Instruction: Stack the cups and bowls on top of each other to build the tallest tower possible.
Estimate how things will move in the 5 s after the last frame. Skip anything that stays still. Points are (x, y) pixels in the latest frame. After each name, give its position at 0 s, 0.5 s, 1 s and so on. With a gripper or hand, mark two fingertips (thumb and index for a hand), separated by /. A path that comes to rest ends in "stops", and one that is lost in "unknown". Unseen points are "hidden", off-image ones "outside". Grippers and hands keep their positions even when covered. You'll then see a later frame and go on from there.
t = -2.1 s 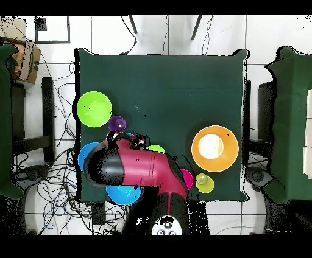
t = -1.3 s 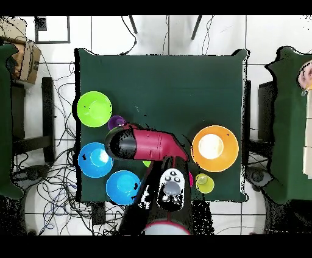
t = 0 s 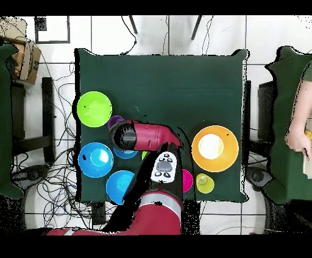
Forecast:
human hand: (310, 146)/(310, 161) (306, 157)/(300, 166) (308, 158)/(301, 167) (308, 158)/(302, 166) (308, 157)/(300, 165) (305, 156)/(299, 165) (305, 157)/(299, 165) outside outside outside outside
gripper: (140, 125)/(149, 127) (139, 123)/(148, 125) (140, 125)/(150, 127) (141, 128)/(150, 130) (140, 129)/(150, 132) (140, 128)/(150, 130) (137, 133)/(147, 135) (130, 144)/(140, 146) (128, 153)/(138, 155) (134, 155)/(144, 158) (137, 154)/(147, 157)

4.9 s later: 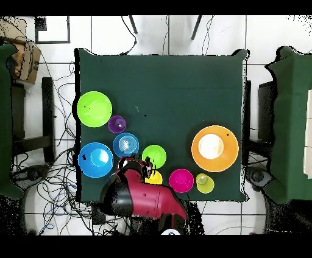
tan cloth: (15, 59) (15, 59) (13, 55) (11, 48) (11, 46) stops
gripper: (137, 154)/(147, 157) (137, 156)/(147, 158) (136, 157)/(146, 159) (136, 157)/(146, 160) (137, 158)/(146, 160) (133, 159)/(143, 161) (130, 159)/(140, 161) (130, 158)/(140, 160) (134, 158)/(144, 160) (140, 161)/(150, 164) (140, 162)/(150, 165)

